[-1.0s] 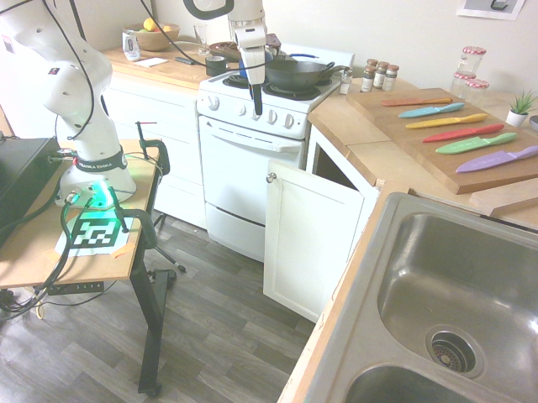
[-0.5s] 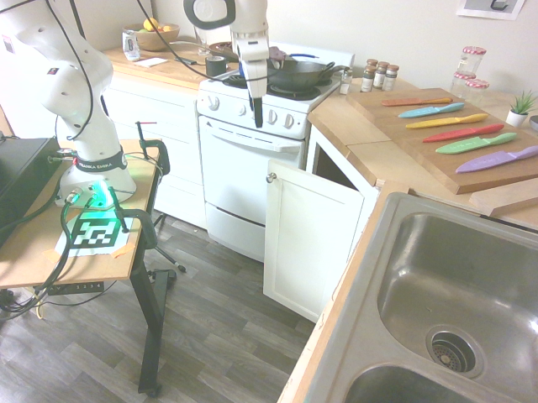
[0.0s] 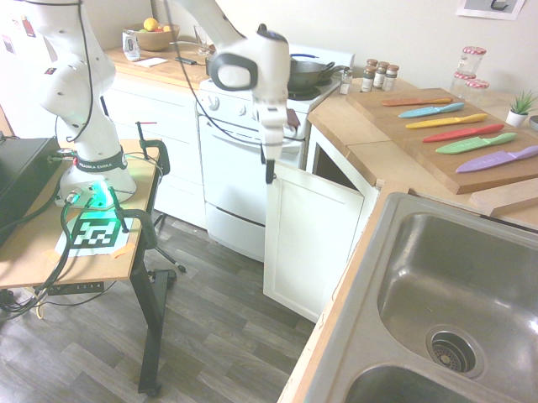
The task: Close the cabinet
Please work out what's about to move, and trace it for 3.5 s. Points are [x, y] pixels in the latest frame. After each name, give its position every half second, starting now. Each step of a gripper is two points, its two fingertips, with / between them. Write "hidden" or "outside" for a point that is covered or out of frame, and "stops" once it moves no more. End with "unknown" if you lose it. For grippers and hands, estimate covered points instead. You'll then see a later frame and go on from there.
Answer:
white cabinet door: [308, 243] [308, 243] [308, 243] [308, 243] [308, 243] [308, 243] [313, 241] [328, 230]
gripper: [269, 179]/[266, 164] [292, 197]/[287, 181] [293, 205]/[288, 188] [292, 200]/[286, 185] [290, 197]/[287, 190] [288, 192]/[288, 192] [295, 170]/[295, 170] [310, 147]/[310, 147]

